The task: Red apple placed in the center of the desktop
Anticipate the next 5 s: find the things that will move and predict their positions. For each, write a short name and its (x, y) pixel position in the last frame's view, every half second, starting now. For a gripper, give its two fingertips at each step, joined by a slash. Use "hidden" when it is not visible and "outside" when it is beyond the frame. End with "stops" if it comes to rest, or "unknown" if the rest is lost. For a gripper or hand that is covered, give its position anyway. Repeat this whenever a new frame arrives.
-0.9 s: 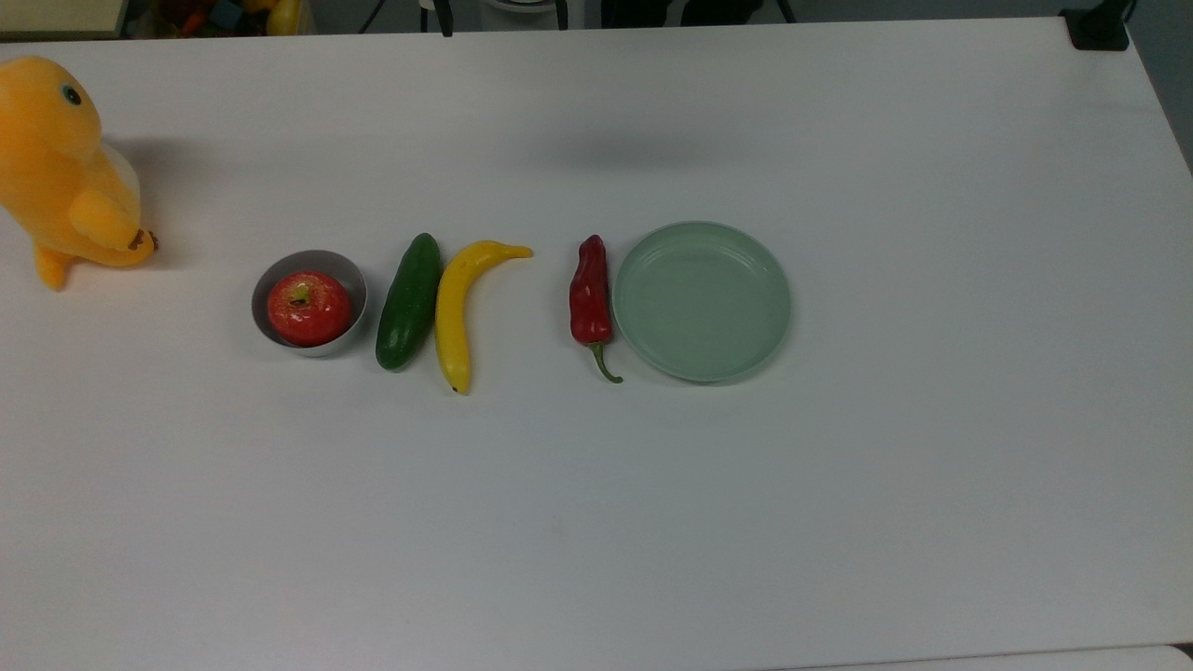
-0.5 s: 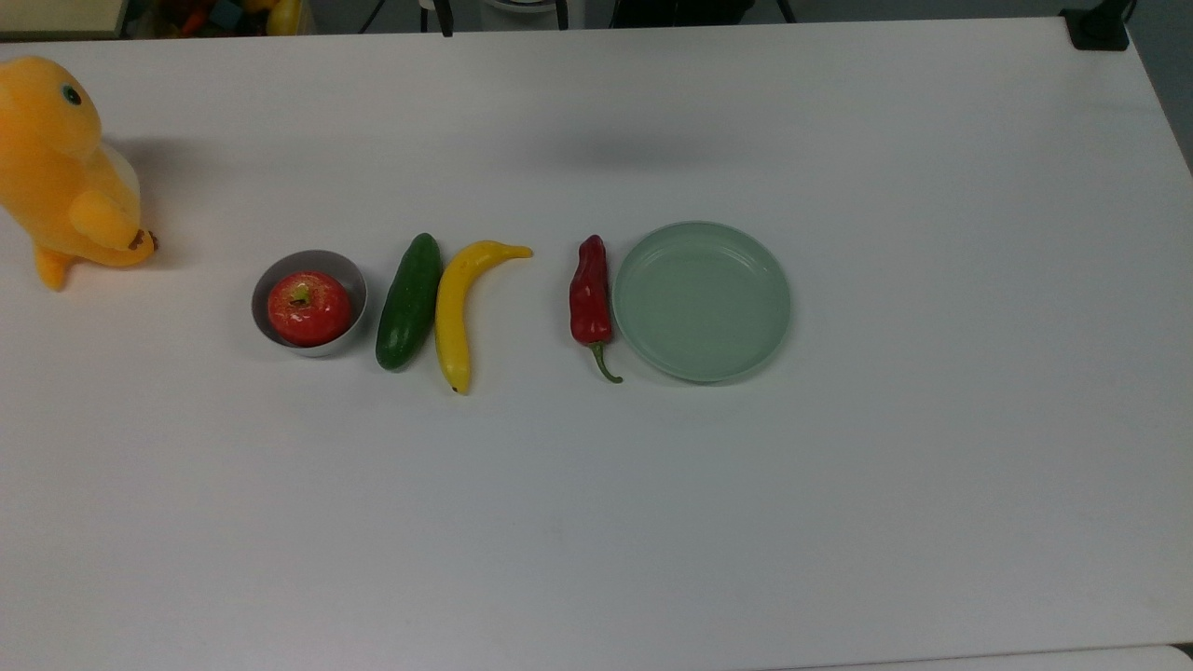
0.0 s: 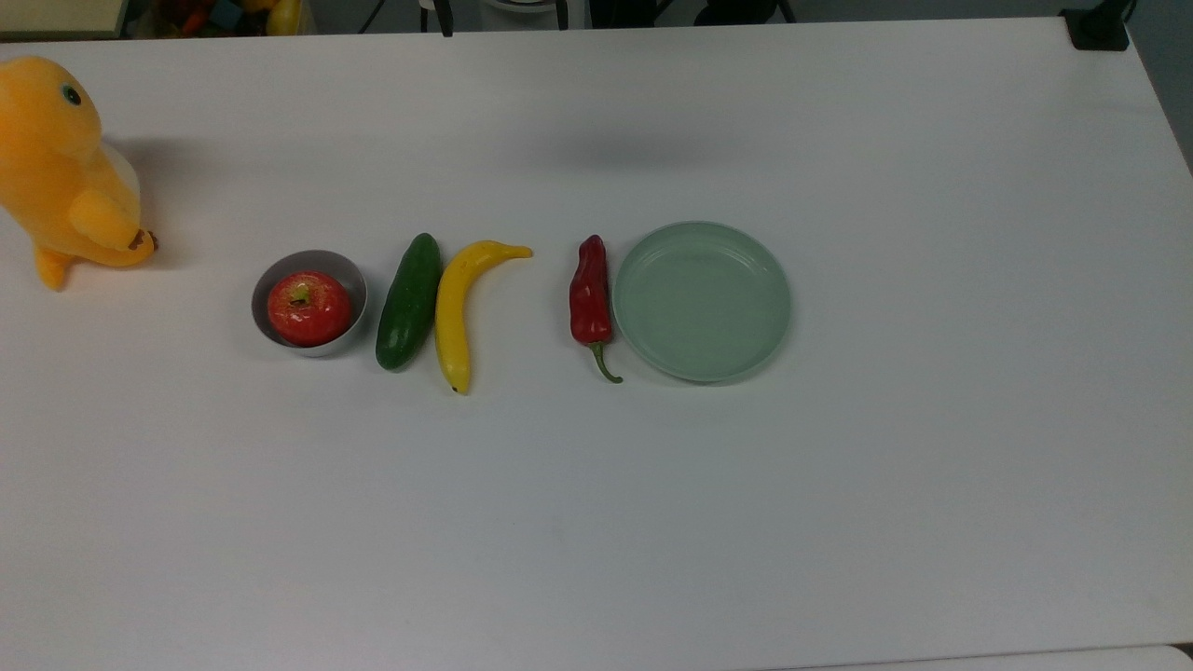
red apple: (309, 308) (309, 308) (309, 308) (309, 308) (309, 308) (309, 308) (309, 308) (312, 308) (310, 306) (289, 257) (337, 146)
gripper: (451, 28)/(556, 20) (451, 28)/(555, 20) (452, 19)/(555, 12) (368, 71)/(472, 61) (289, 191)/(392, 181) (248, 255)/(344, 247) (255, 289)/(345, 281) (267, 308)/(352, 300) (275, 309)/(345, 301) (247, 279)/(323, 273) (281, 139)/(359, 130)

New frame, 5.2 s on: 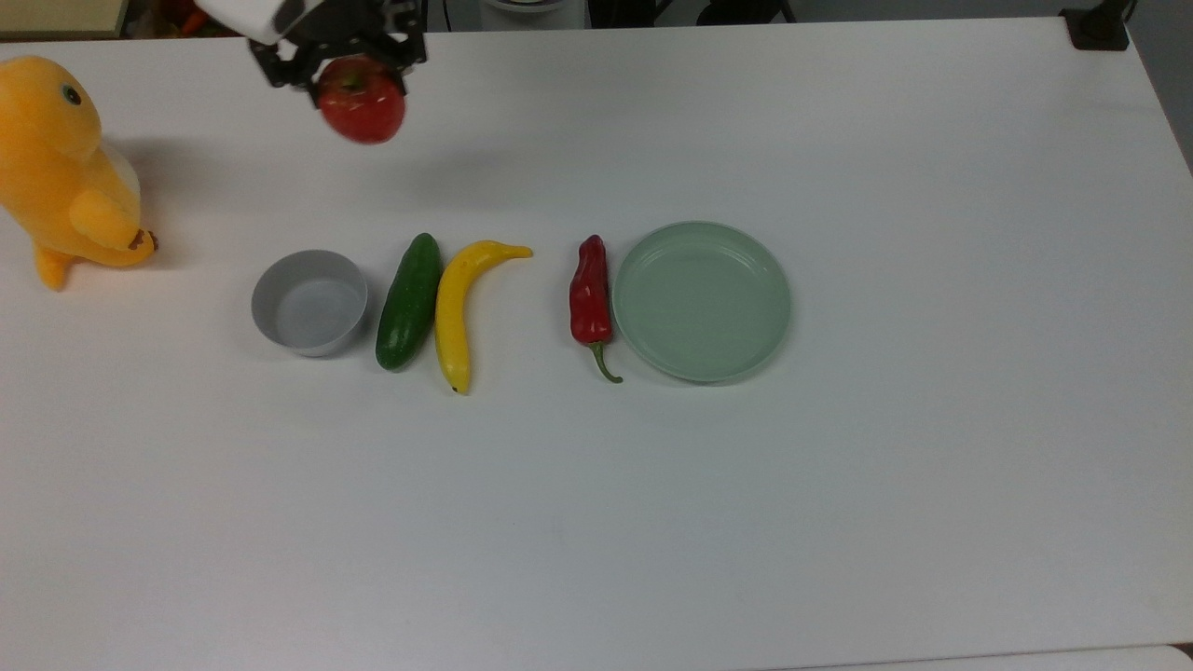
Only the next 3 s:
red apple: (362, 101) (482, 110) (504, 183) stops
gripper: (323, 103)/(398, 90) (448, 117)/(512, 101) (473, 184)/(535, 178) (470, 186)/(540, 183) (455, 159)/(537, 162) (428, 17)/(529, 31) (445, 7)/(551, 9)

